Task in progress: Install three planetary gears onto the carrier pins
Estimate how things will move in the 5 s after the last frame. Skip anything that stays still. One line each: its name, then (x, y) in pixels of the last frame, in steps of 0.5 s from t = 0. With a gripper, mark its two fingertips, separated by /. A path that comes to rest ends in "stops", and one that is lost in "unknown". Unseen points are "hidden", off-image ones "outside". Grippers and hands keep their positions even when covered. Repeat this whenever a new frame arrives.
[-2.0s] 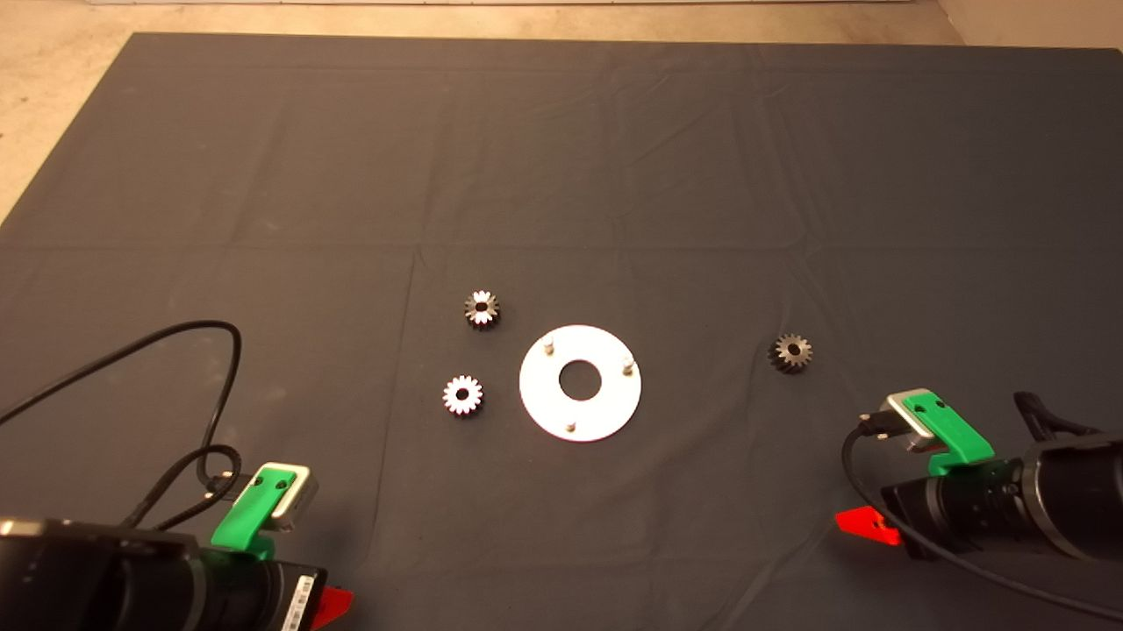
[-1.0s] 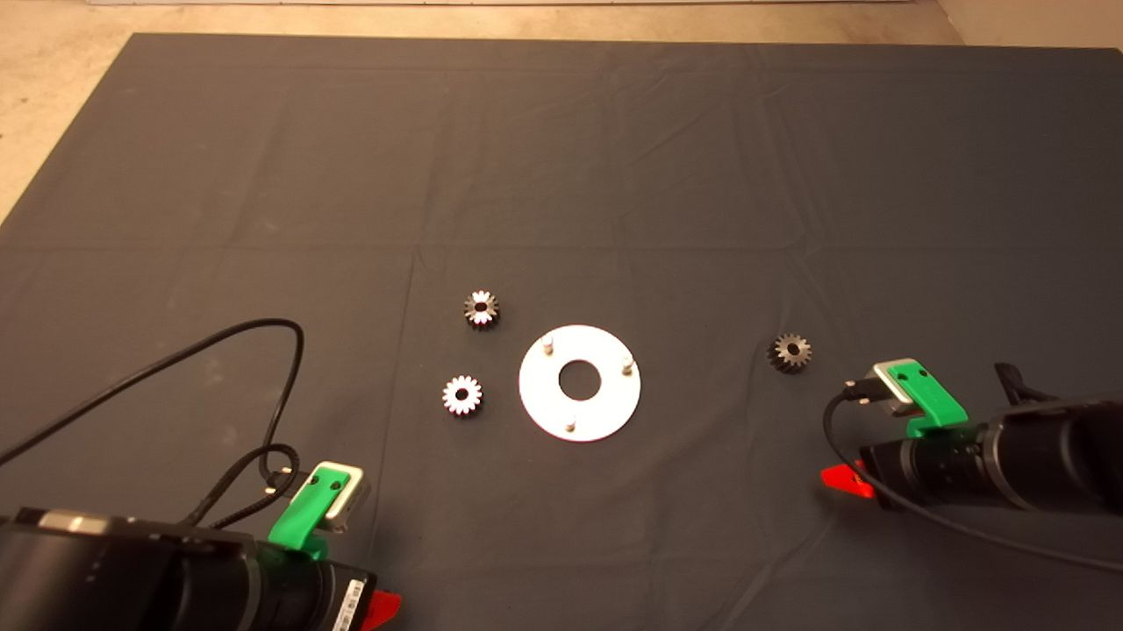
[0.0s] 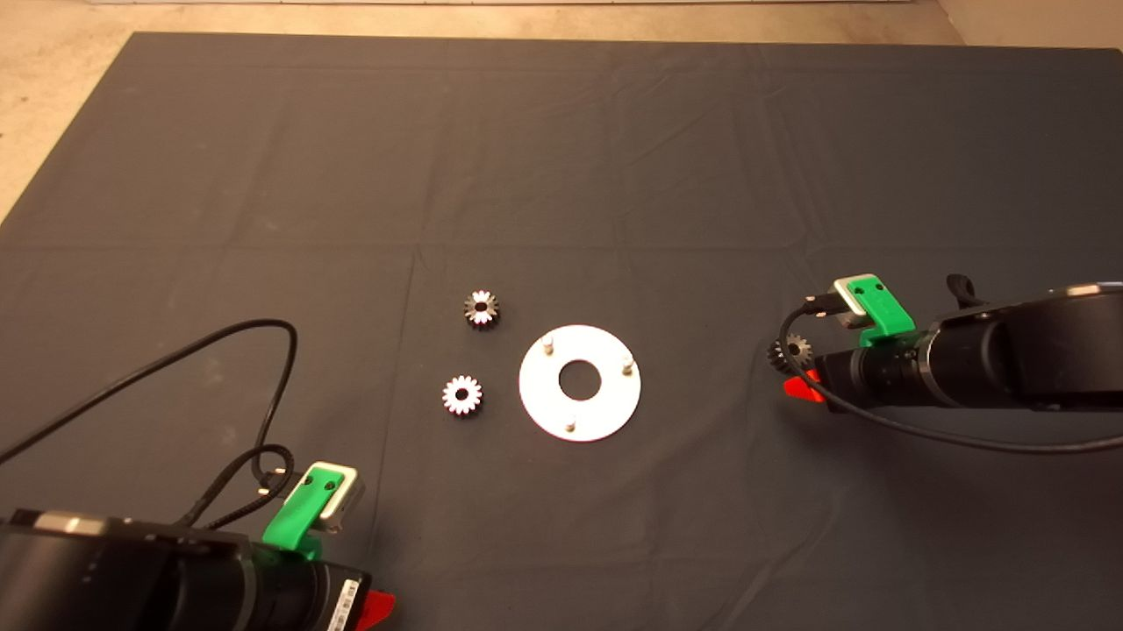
robot's right gripper: (804, 392)/(867, 383) (811, 378)/(876, 372) (793, 367)/(853, 364) (779, 360)/(837, 358) (767, 359)/(825, 356) (769, 369)/(824, 367) (777, 366)/(822, 364) (783, 362)/(819, 362) (788, 362)/(817, 361) (788, 365)/(815, 364) (773, 390)/(799, 388)

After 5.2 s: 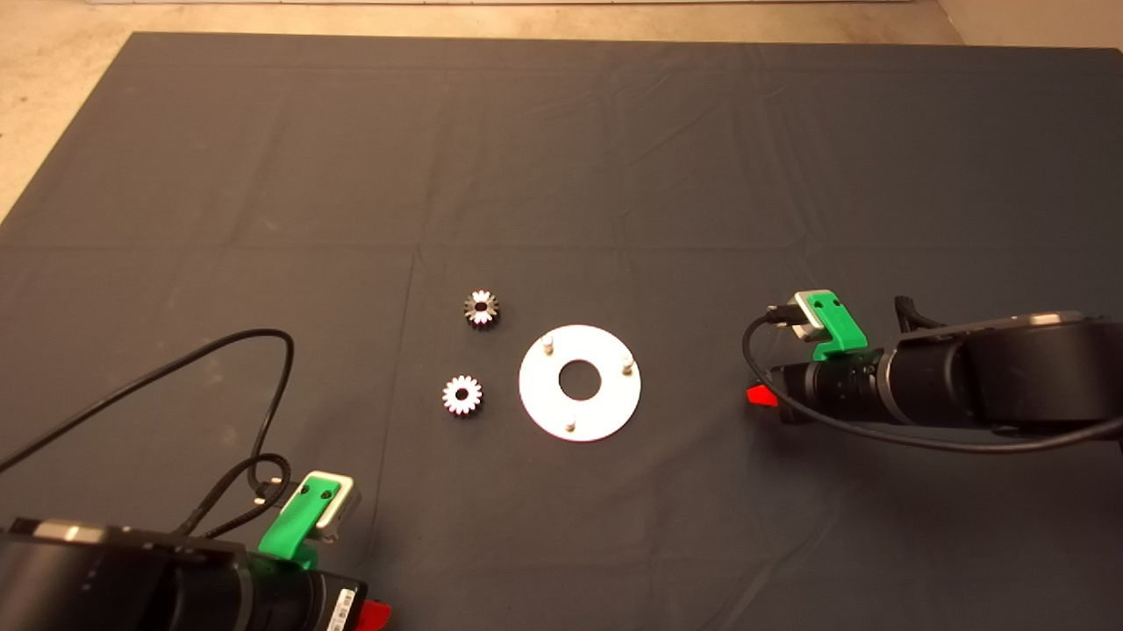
robot's right gripper: (766, 398)/(791, 396) (715, 378)/(740, 374) (643, 354)/(667, 348) (644, 351)/(669, 342) (647, 356)/(671, 346) (629, 375)/(653, 363) (635, 387)/(659, 374) (637, 381)/(659, 368) stops

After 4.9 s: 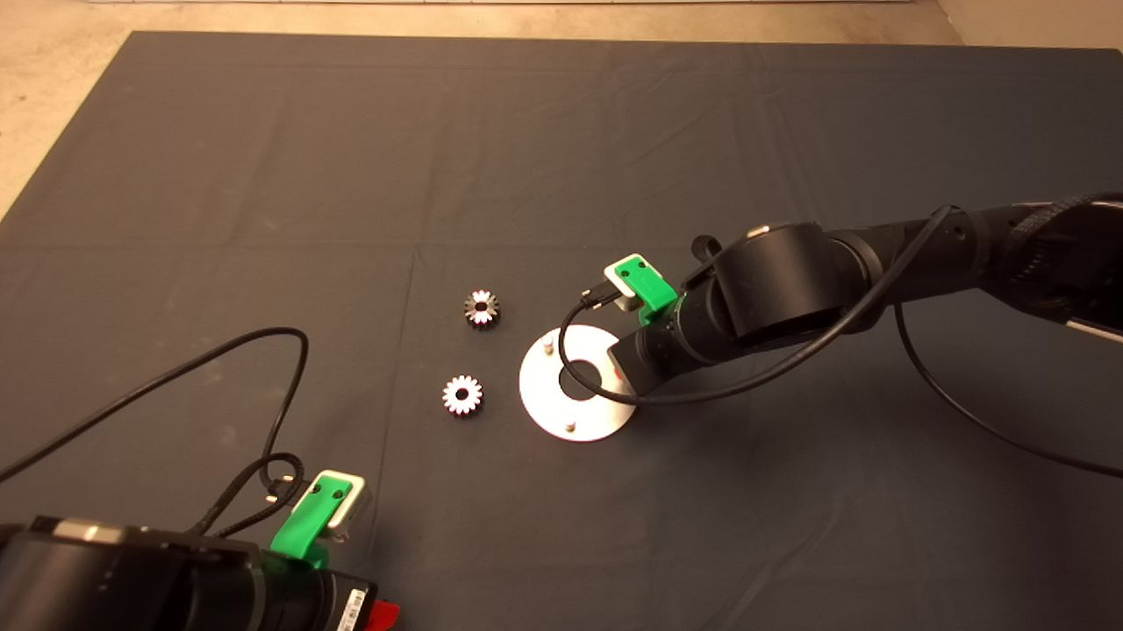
robot's right gripper: (633, 373)/(656, 361) (632, 371)/(655, 360) (630, 369)/(653, 358) (629, 369)/(652, 358) (622, 370)/(644, 358) (621, 369)/(643, 357) (620, 367)/(643, 356) (619, 368)/(644, 356) (616, 368)/(643, 354) (610, 370)/(647, 351) (613, 391)/(657, 367)

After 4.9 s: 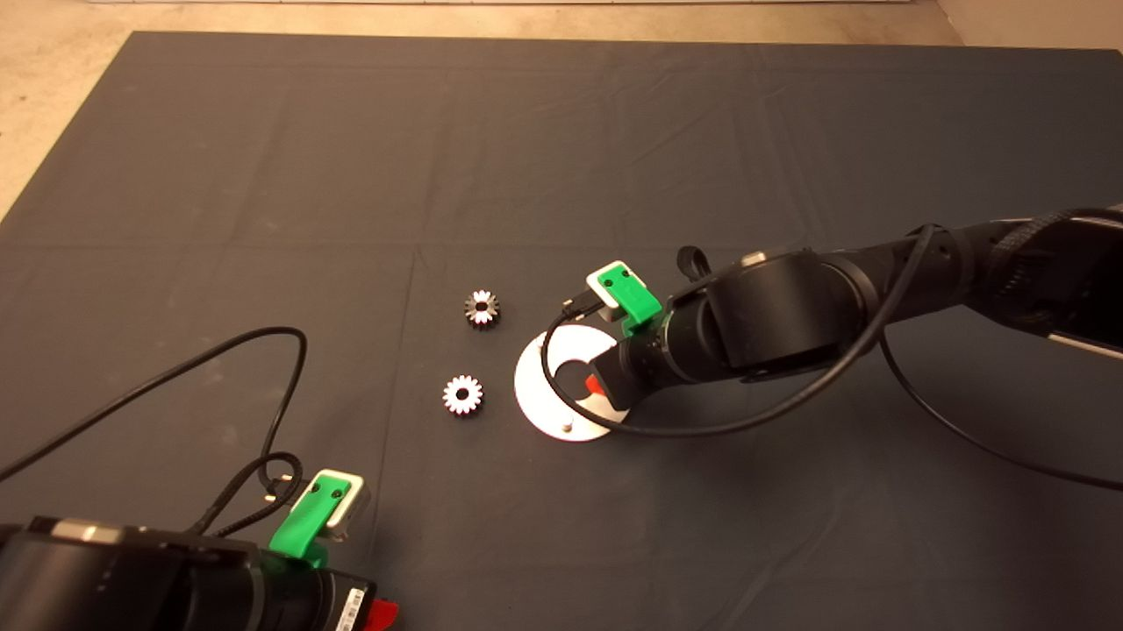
robot's left gripper: (321, 595)/(383, 610) (321, 594)/(384, 610) (333, 541)/(394, 561) (324, 446)/(383, 475) (339, 419)/(397, 446) (375, 432)/(431, 460) (381, 418)/(436, 443) (385, 413)/(439, 437) (411, 405)/(463, 429) (415, 391)/(467, 413) (421, 388)/(471, 409)
robot's right gripper: (604, 384)/(647, 361) (711, 351)/(768, 327) (875, 425)/(947, 407) (896, 441)/(970, 424) (896, 443)/(970, 425) (897, 444)/(970, 426) (897, 445)/(970, 426) (899, 445)/(972, 426) (910, 446)/(984, 427) stops

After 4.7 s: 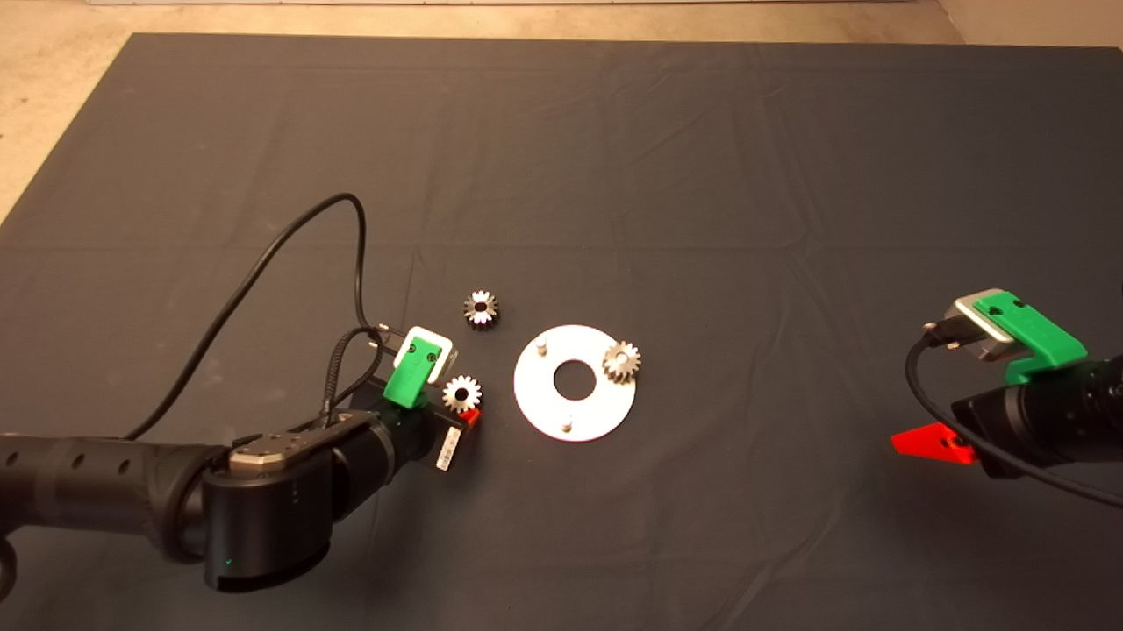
steel planetary gear: (461, 396) (461, 396) (461, 396) (461, 396) (461, 396) (461, 396) (462, 398) (463, 406) (484, 415) (544, 425) (573, 421)
robot's left gripper: (418, 389)/(469, 410) (422, 388)/(472, 409) (435, 393)/(481, 413) (439, 395)/(478, 412) (448, 395)/(479, 409) (451, 396)/(476, 407) (453, 397)/(475, 406) (458, 405)/(477, 415) (472, 406)/(492, 417) (536, 423)/(555, 436) (571, 418)/(591, 432)

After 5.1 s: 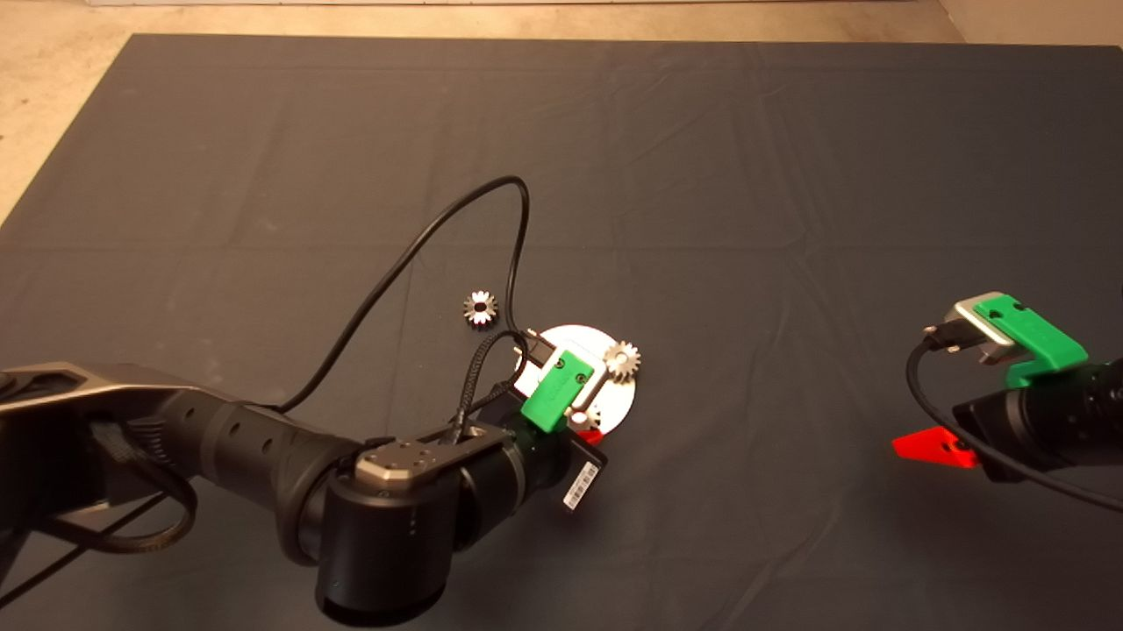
steel planetary gear: (579, 419) (574, 416) (565, 415) (556, 420) (555, 419) (555, 417) (559, 420) (565, 422) stops
robot's left gripper: (569, 414)/(588, 427) (562, 407)/(580, 420) (552, 406)/(570, 419) (545, 417)/(562, 429) (544, 412)/(562, 424) (545, 410)/(563, 422) (551, 414)/(569, 427) (554, 416)/(572, 428) stops

